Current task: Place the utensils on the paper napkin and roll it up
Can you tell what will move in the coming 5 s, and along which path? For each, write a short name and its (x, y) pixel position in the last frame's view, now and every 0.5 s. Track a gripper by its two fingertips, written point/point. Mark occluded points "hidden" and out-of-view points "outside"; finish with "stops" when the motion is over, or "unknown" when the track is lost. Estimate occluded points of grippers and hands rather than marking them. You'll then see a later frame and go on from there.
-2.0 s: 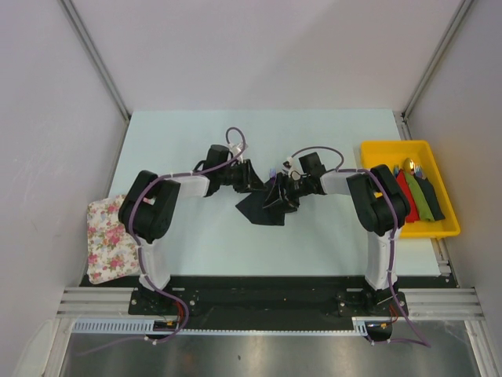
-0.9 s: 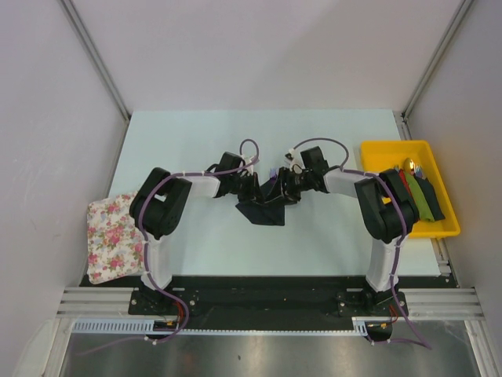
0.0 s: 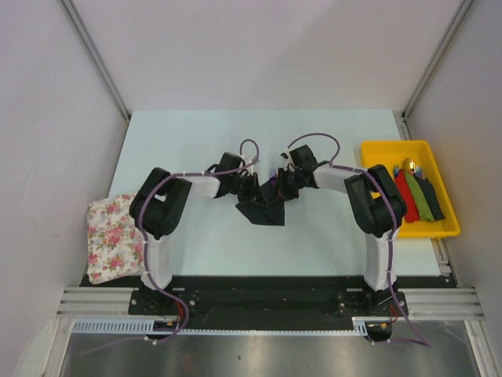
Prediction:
left gripper: (267, 203)/(262, 205) (276, 206)/(272, 207) (272, 213)/(268, 215) (270, 212)/(265, 214) (255, 205)/(247, 208) (241, 202)/(230, 207) (258, 207)/(249, 211) (267, 197)/(257, 200) (260, 204)/(251, 206) (258, 209)/(251, 212) (268, 211)/(264, 213)

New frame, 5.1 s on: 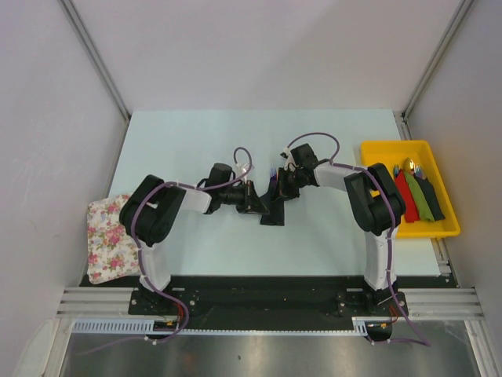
left gripper: (269, 211)/(265, 214) (271, 214)/(267, 215) (271, 215)/(267, 216) (271, 215)/(267, 216) (271, 215)/(267, 216) (273, 215)/(269, 216) (278, 213)/(274, 215) (281, 210)/(277, 212) (283, 207)/(279, 209) (283, 205)/(279, 208) (284, 209)/(280, 212)

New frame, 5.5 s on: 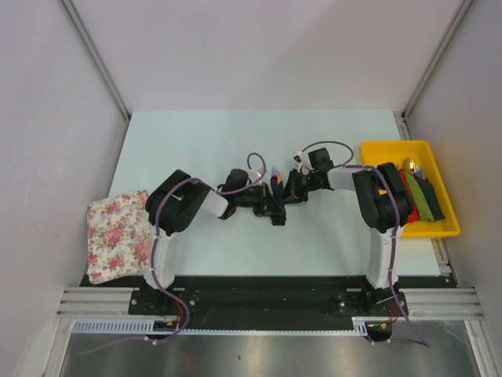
right gripper: (281, 200)/(285, 203) (282, 189)/(288, 197) (280, 196)/(285, 200) (284, 199)/(287, 201) (285, 199)/(288, 202) (285, 200)/(288, 202) (285, 200)/(288, 202) (284, 199)/(288, 201) (279, 192)/(291, 198) (282, 194)/(289, 196) (282, 195)/(286, 196)

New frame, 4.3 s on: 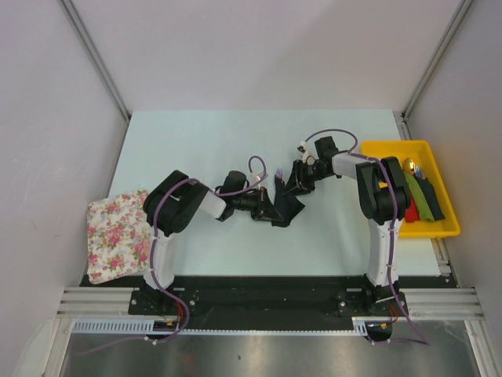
left gripper: (285, 220)/(281, 221) (282, 215)/(278, 216) (285, 215)/(281, 217) (281, 218)/(278, 219) (279, 220)/(275, 221) (276, 220)/(272, 222) (278, 214)/(273, 217) (287, 230)/(282, 233) (291, 211)/(287, 213) (285, 221)/(281, 222) (285, 221)/(281, 222)
right gripper: (282, 193)/(289, 196) (282, 195)/(287, 196) (282, 195)/(286, 196) (279, 191)/(285, 195) (276, 190)/(283, 193) (274, 195)/(279, 197) (274, 197)/(278, 199) (274, 197)/(278, 199) (275, 197)/(280, 199) (274, 197)/(279, 199) (282, 187)/(289, 191)

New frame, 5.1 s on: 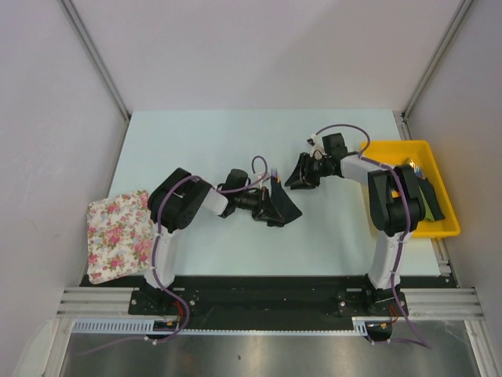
dark napkin: (282, 207) (282, 207) (281, 206) (280, 199) (281, 187) (286, 175) (287, 178) (285, 182) (286, 181) (280, 177) (277, 176)
iridescent fork: (275, 195) (275, 195) (275, 195) (273, 189) (273, 178) (276, 164) (276, 167) (273, 171) (274, 172) (269, 169) (265, 167)
gold knife: (278, 197) (278, 197) (277, 197) (275, 191) (275, 179) (278, 164) (277, 166) (275, 170) (276, 171) (270, 167) (266, 166)
left gripper: (285, 221)/(281, 222) (285, 221)/(281, 222) (285, 220)/(281, 221) (270, 196)/(262, 199) (250, 169)/(244, 177) (242, 160)/(248, 177) (268, 167)/(274, 189) (274, 167)/(280, 183) (279, 170)/(283, 176) (275, 166)/(276, 169) (270, 165)/(271, 168)
right gripper: (284, 185)/(291, 189) (278, 189)/(285, 192) (277, 191)/(282, 192) (276, 184)/(280, 185) (275, 172)/(279, 173) (280, 160)/(282, 162) (280, 163)/(282, 166) (277, 166)/(279, 170) (278, 166)/(280, 169) (294, 157)/(287, 170) (304, 168)/(296, 185)

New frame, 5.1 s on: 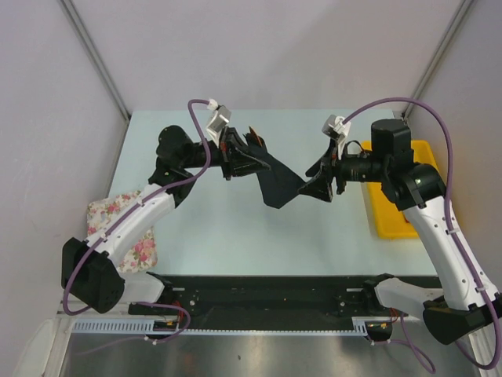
dark napkin: (276, 176) (273, 174) (270, 167) (270, 146) (269, 137) (270, 136) (271, 137) (268, 130) (268, 120) stops
iridescent fork: (264, 167) (263, 167) (263, 160) (260, 138) (260, 128) (262, 128) (263, 129) (262, 120) (262, 110) stops
gold knife: (265, 166) (264, 167) (266, 159) (262, 138) (262, 128) (264, 127) (265, 128) (265, 120) (266, 112) stops
left gripper: (270, 166)/(271, 169) (271, 167)/(271, 171) (271, 158)/(272, 161) (267, 135)/(268, 138) (268, 125)/(269, 128) (271, 125)/(272, 128) (271, 126)/(272, 129) (258, 118)/(268, 129) (259, 119)/(263, 126) (268, 121)/(270, 125) (270, 121)/(271, 125)
right gripper: (306, 174)/(298, 191) (296, 176)/(295, 179) (284, 169)/(284, 173) (300, 140)/(288, 153) (287, 137)/(276, 152) (277, 142)/(268, 152) (270, 147)/(266, 152) (265, 141)/(263, 145) (263, 134)/(261, 138) stops

